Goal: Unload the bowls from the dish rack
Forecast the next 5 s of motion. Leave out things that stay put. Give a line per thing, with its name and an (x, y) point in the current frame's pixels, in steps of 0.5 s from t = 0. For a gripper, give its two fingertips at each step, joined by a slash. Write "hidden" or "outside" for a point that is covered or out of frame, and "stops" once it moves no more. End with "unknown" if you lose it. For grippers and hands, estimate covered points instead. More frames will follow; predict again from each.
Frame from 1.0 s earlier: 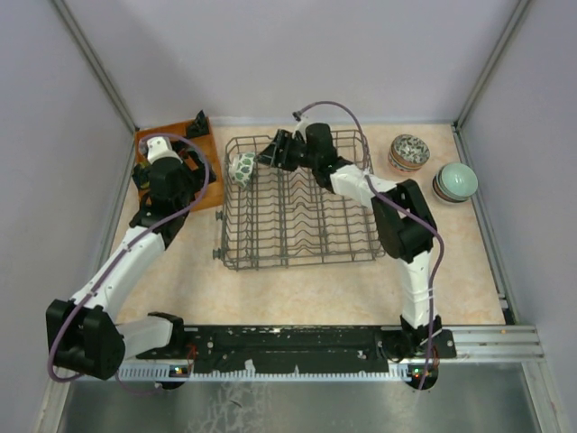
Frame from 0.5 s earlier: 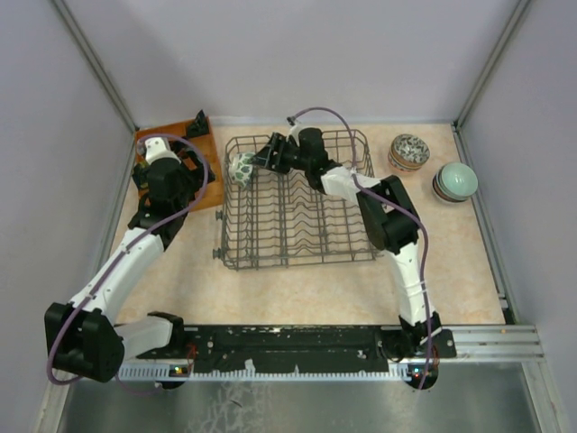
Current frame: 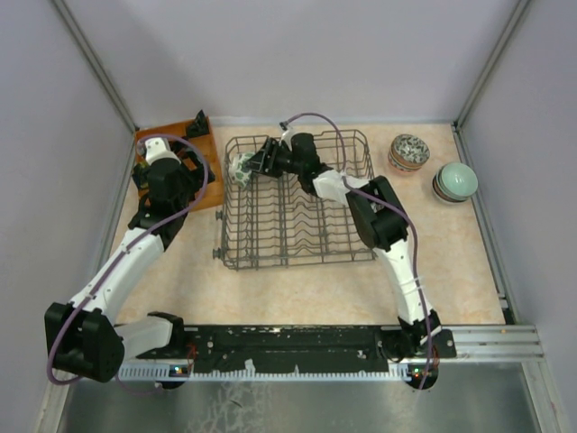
green leaf-patterned bowl: (242, 169) (242, 169) (241, 166) (239, 163) (238, 159) (245, 142) (309, 109) (404, 116) (468, 152) (472, 170) (463, 176)
robot's left gripper: (179, 177)/(207, 163) (179, 177)/(207, 164) (179, 177)/(207, 164) (179, 177)/(207, 164) (178, 178)/(206, 164) (175, 177)/(203, 163) (175, 174)/(203, 160) (184, 169)/(212, 156) (195, 160)/(222, 148) (200, 156)/(227, 144) (202, 156)/(229, 145)
robot's right gripper: (242, 166)/(250, 170) (241, 168)/(244, 170) (241, 167)/(242, 168) (239, 162)/(239, 162) (238, 161)/(238, 161) (240, 144)/(241, 144) (286, 108)/(287, 108) (410, 96)/(411, 96) (447, 156)/(448, 156) (453, 166)/(454, 166) (446, 175)/(447, 176)

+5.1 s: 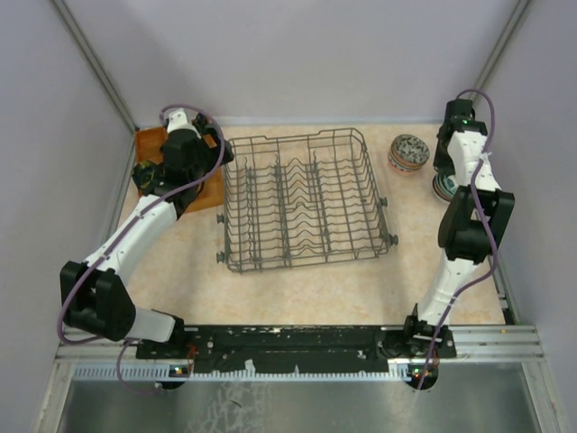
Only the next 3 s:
robot's left gripper: (202, 156)/(230, 145) (203, 156)/(230, 145) (202, 157)/(230, 145) (198, 161)/(227, 150) (194, 164)/(223, 153) (185, 168)/(214, 156) (182, 168)/(211, 156)
robot's right gripper: (446, 175)/(447, 175) (444, 173)/(449, 173) (441, 167)/(455, 170) (414, 131)/(438, 134) (392, 146)/(426, 153) (361, 167)/(393, 170) (309, 218)/(339, 209)

